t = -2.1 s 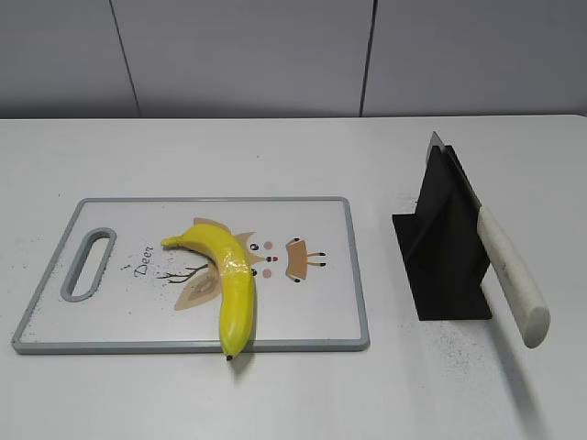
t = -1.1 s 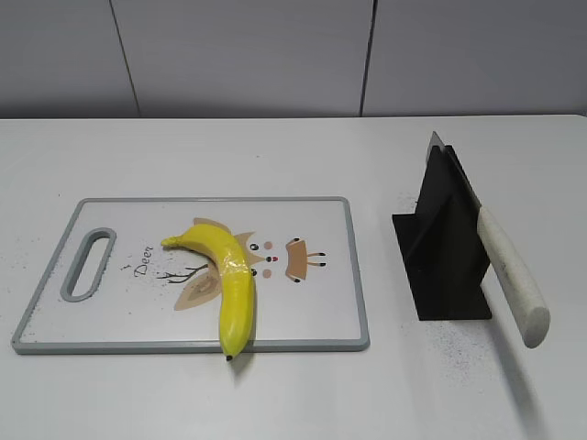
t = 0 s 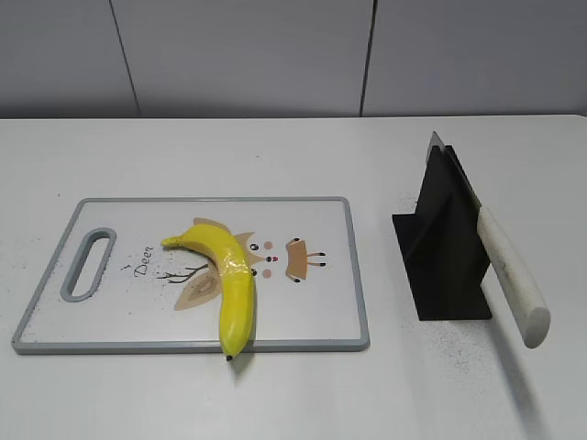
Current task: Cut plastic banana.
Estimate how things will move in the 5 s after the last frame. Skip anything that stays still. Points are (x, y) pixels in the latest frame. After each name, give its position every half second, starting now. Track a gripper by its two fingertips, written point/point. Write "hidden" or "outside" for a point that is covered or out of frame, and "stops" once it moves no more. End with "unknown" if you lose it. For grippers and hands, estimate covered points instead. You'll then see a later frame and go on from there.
knife with white handle: (486, 235) (486, 235) (486, 235) (486, 235) (487, 235) (488, 226) (492, 204) (485, 185) (440, 180) (395, 175) (353, 170)
robot's right gripper: outside (476, 156)/outside outside (579, 252)/outside (493, 294)/(565, 293) (497, 327)/(526, 327) (489, 304)/(510, 305) (516, 262)/(538, 263) (546, 197)/(569, 198) (526, 192)/(537, 180) (472, 226)/(472, 211)

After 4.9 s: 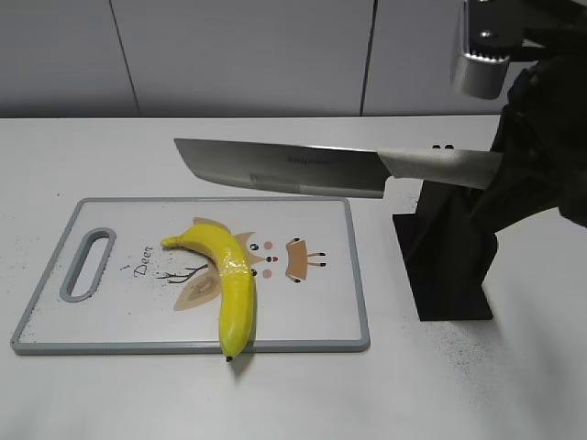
knife with white handle: (358, 170) (326, 168) (295, 165) (270, 170) (272, 202) (279, 247) (277, 227) (273, 196) (279, 191) (305, 179) (355, 126)
robot's left gripper: outside (27, 165)/(32, 233) (140, 153)/(136, 202) (152, 177)/(151, 188) (161, 224)/(161, 225) (184, 273)/(184, 274) (184, 273)/(184, 274) (173, 225)/(173, 226) (181, 191)/(180, 244) (135, 93)/(160, 140) outside/(39, 121)
robot's right gripper: (482, 221)/(482, 205) (421, 220)/(419, 206) (381, 195)/(378, 183) (369, 193)/(367, 181) (365, 223)/(364, 212) (362, 272)/(361, 260) (361, 264)/(360, 252) (368, 217)/(367, 204) (371, 211)/(371, 200) (394, 192)/(394, 181) (415, 165)/(425, 157)

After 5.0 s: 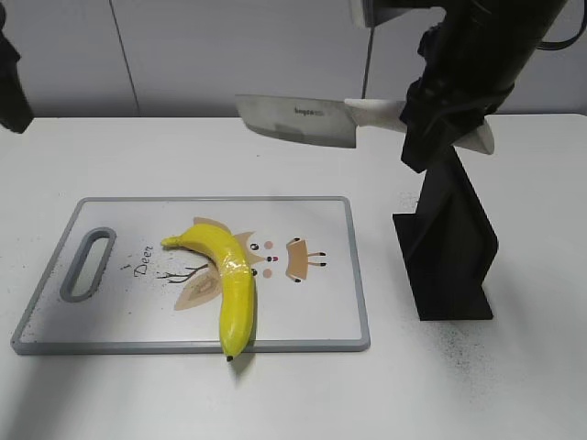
knife with white handle: (360, 122) (440, 89) (492, 120) (512, 144) (518, 152) (506, 164) (491, 188) (481, 212) (479, 216) stops
robot's left gripper: outside/(28, 126) outside outside outside stops
robot's right gripper: (416, 162)/(427, 154) (464, 131)/(484, 129) (515, 180)/(537, 179) (531, 208)/(555, 208) (531, 206)/(554, 207) (512, 221)/(534, 221) (504, 251)/(525, 252) (484, 246)/(516, 247) (456, 234)/(537, 234) (525, 183)/outside outside

